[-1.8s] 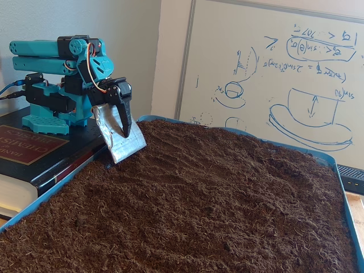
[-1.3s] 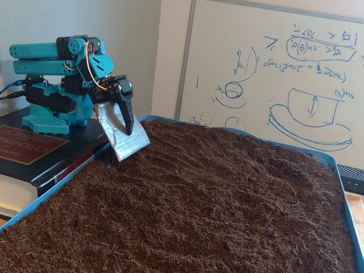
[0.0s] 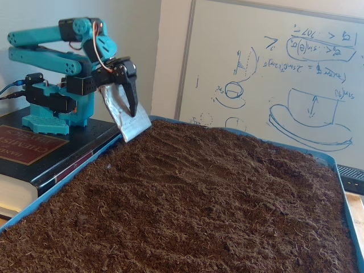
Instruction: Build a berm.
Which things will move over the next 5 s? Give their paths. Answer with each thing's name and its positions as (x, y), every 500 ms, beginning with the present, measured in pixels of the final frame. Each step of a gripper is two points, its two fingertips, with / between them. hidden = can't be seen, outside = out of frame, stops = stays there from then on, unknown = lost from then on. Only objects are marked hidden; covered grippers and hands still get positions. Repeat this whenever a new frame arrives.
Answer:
silver metal scoop: (126, 113) (133, 114) (141, 115) (147, 120) (153, 128) (165, 132) (183, 131) (188, 129) (177, 126) (166, 124) (166, 130)
black robot gripper: (133, 117)/(129, 118) (139, 119)/(135, 119) (145, 122)/(141, 121) (151, 127)/(147, 126) (156, 137)/(152, 135) (169, 140)/(164, 139) (186, 138)/(182, 137) (192, 135)/(188, 134) (181, 132)/(177, 131) (169, 129)/(166, 127) (171, 135)/(166, 134)

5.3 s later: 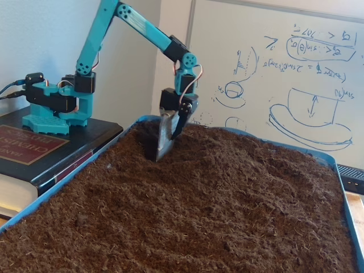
silver metal scoop: (167, 134) (185, 138) (203, 128) (167, 122) (134, 144) (140, 153) (151, 160) (176, 149) (191, 130) (173, 112) (117, 147)
black robot gripper: (171, 139)/(167, 138) (189, 143)/(185, 142) (207, 134)/(203, 134) (170, 128)/(166, 126) (139, 149)/(135, 147) (143, 162)/(139, 159) (156, 167)/(151, 165) (182, 156)/(177, 155) (198, 135)/(193, 135) (179, 118)/(174, 117) (121, 150)/(117, 149)

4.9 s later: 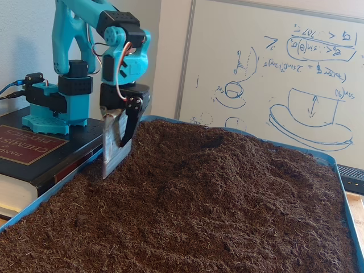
silver metal scoop: (117, 144) (117, 160) (118, 175) (140, 182) (157, 182) (172, 165) (186, 144) (226, 135) (257, 135) (265, 143) (268, 150)
black robot gripper: (121, 147)/(117, 146) (122, 166)/(117, 164) (123, 184)/(118, 182) (149, 188)/(142, 187) (168, 188)/(159, 188) (182, 172)/(174, 172) (195, 152)/(189, 152) (236, 141)/(230, 142) (267, 138)/(261, 140) (273, 143)/(268, 146) (275, 149)/(271, 152)

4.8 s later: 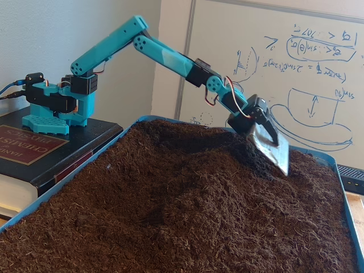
silver metal scoop: (270, 148) (265, 154) (261, 160) (254, 162) (242, 150) (255, 137) (277, 165) (265, 202) (253, 198) (247, 191) (259, 189)
black robot gripper: (277, 146)/(272, 150) (273, 153)/(268, 156) (268, 161)/(263, 163) (262, 165)/(257, 167) (249, 155)/(244, 156) (261, 138)/(257, 140) (286, 165)/(281, 167) (274, 202)/(268, 204) (261, 200)/(256, 201) (255, 194)/(249, 195) (269, 191)/(263, 192)

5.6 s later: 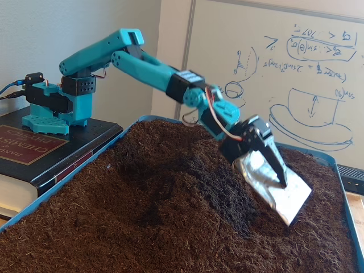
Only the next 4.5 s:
silver metal scoop: (274, 186) (255, 209) (237, 233) (221, 222) (210, 200) (213, 128) (163, 80) (111, 111) (113, 130) (116, 134)
black robot gripper: (285, 187)/(279, 189) (266, 212)/(260, 213) (247, 237)/(241, 237) (229, 227)/(223, 226) (217, 205)/(212, 204) (221, 137)/(216, 136) (167, 91)/(163, 89) (115, 118)/(111, 118) (119, 135)/(115, 135) (122, 138)/(118, 138)

